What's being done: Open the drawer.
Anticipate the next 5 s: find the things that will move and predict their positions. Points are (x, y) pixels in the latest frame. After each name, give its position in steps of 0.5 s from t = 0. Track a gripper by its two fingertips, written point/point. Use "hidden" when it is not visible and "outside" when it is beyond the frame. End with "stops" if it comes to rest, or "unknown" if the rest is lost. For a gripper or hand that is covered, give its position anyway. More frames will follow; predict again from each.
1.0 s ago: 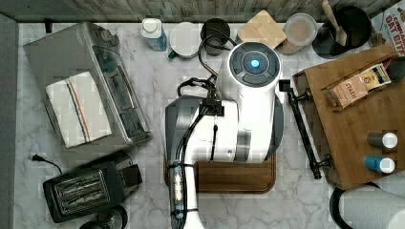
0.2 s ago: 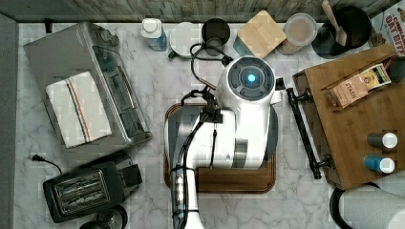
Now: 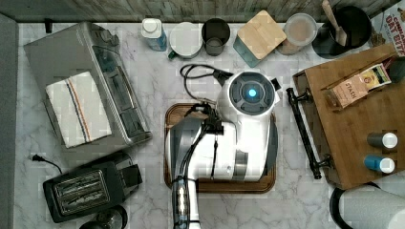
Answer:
wooden drawer with black handle: (353, 120) (353, 120) (353, 120) (353, 120) (353, 120) (353, 120) (353, 120) (347, 122) (342, 124) (314, 132) (298, 137)
bag of potato chips: hidden hidden hidden hidden hidden hidden hidden hidden hidden (303, 116) (294, 119)
cream wrapped snack bar: hidden hidden hidden hidden hidden hidden hidden hidden hidden (315, 161) (305, 164)
gripper: (244, 120)/(214, 112) (254, 116)/(225, 121) (283, 124)/(255, 131) (310, 137)/(282, 143) (319, 141)/(293, 148) (313, 139)/(288, 145) (308, 131)/(284, 138) (303, 133)/(279, 140) (298, 136)/(274, 145) (269, 145)/(245, 154) (248, 150)/(223, 155)

